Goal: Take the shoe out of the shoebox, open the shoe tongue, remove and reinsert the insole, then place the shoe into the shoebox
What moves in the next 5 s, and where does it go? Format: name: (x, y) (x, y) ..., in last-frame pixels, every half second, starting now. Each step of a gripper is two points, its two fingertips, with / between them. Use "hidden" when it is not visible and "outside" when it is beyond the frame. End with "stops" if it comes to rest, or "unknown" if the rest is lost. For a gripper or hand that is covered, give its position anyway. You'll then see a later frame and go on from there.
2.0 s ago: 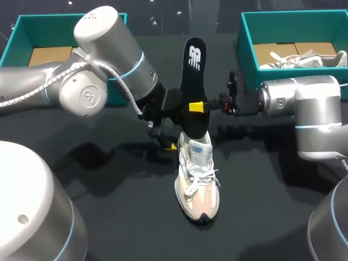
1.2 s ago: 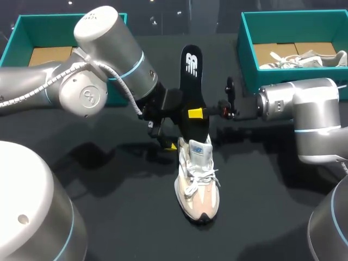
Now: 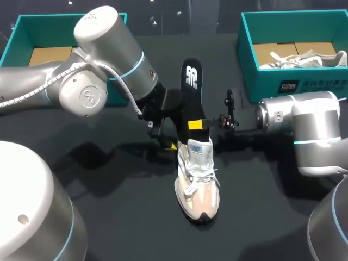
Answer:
black insole: (193, 110) (193, 117) (193, 123) (194, 126) (194, 124) (195, 121) (195, 120) (195, 121) (196, 125) (196, 133) (196, 139)
robot's right gripper: (188, 127)/(188, 127) (189, 134)/(189, 134) (188, 139)/(188, 139) (189, 142)/(189, 142) (188, 140)/(188, 140) (188, 137)/(188, 136) (189, 130)/(189, 129) (189, 123)/(189, 122) (191, 126)/(191, 126) (190, 136)/(191, 136) (190, 145)/(190, 145)

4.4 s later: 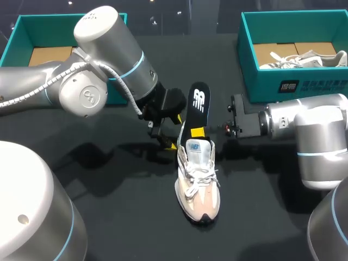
black insole: (196, 131) (196, 139) (196, 139) (197, 139) (197, 140) (198, 147) (198, 151) (198, 152) (198, 154) (197, 160) (198, 162)
robot's right gripper: (191, 134)/(191, 134) (189, 144)/(190, 144) (188, 144)/(189, 144) (190, 133)/(191, 132) (192, 129)/(193, 129) (192, 140)/(192, 140) (190, 148)/(190, 148) (188, 136)/(189, 135) (192, 132)/(192, 132) (190, 143)/(191, 143) (189, 136)/(191, 135)

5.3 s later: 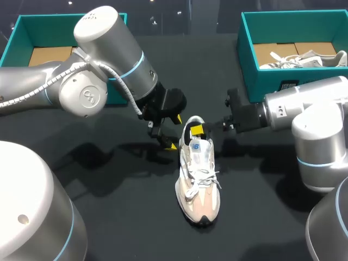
black insole: (198, 162) (197, 166) stops
robot's left gripper: (178, 126)/(173, 149) (178, 126)/(173, 149) (178, 126)/(173, 149) (178, 126)/(173, 149) (178, 124)/(173, 147) (169, 117)/(162, 140) (156, 107)/(147, 130) (142, 93)/(128, 115) (128, 80)/(110, 102) stops
robot's right gripper: (191, 133)/(191, 133) (191, 141)/(191, 141) (189, 133)/(192, 133) (190, 139)/(190, 139) (189, 135)/(192, 134) (199, 132)/(202, 132) (214, 129)/(217, 129) (232, 121)/(235, 121) (242, 111)/(242, 111) (231, 106)/(231, 106) (212, 111)/(212, 111)

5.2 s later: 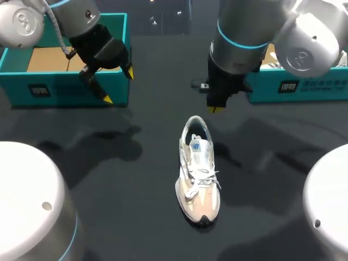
robot's left gripper: (128, 80)/(110, 102) (119, 87)/(100, 106) (111, 80)/(91, 99) (111, 80)/(91, 99) (111, 80)/(91, 99) (111, 80)/(91, 99) (111, 80)/(91, 99) (111, 80)/(91, 99) (111, 80)/(91, 99) (111, 80)/(91, 99) (108, 76)/(87, 95)
robot's right gripper: (211, 111)/(211, 111) (204, 115)/(204, 115) (195, 121)/(195, 121) (198, 130)/(198, 130) (200, 136)/(200, 136) (201, 141)/(201, 141) (204, 144)/(204, 144) (202, 146)/(202, 146) (204, 142)/(204, 142) (206, 146)/(206, 146) (204, 145)/(205, 145)

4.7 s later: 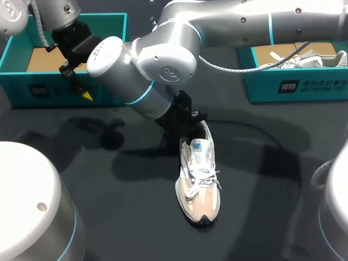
robot's left gripper: (111, 80)/(91, 99) (102, 73)/(80, 91) (95, 71)/(70, 89) (90, 68)/(64, 86) stops
robot's right gripper: (205, 145)/(205, 145) (204, 144)/(204, 144) (204, 144)/(204, 144) (201, 148)/(201, 148) (205, 139)/(205, 139) (208, 148)/(208, 148) (202, 147)/(202, 147) (207, 144)/(207, 144) (204, 151)/(204, 151) (196, 143)/(196, 143) (196, 153)/(196, 153)

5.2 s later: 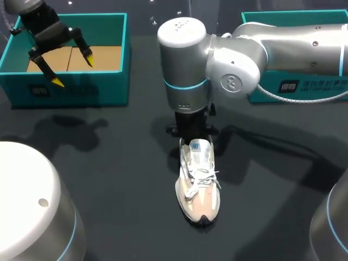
robot's right gripper: (194, 158)/(194, 158) (192, 147)/(192, 147) (189, 149)/(201, 148) (180, 151)/(208, 149) (179, 149)/(208, 147) (187, 149)/(204, 148) (183, 150)/(208, 148) (187, 151)/(204, 150) (187, 156)/(202, 155) (187, 159)/(205, 158) (190, 165)/(208, 165)

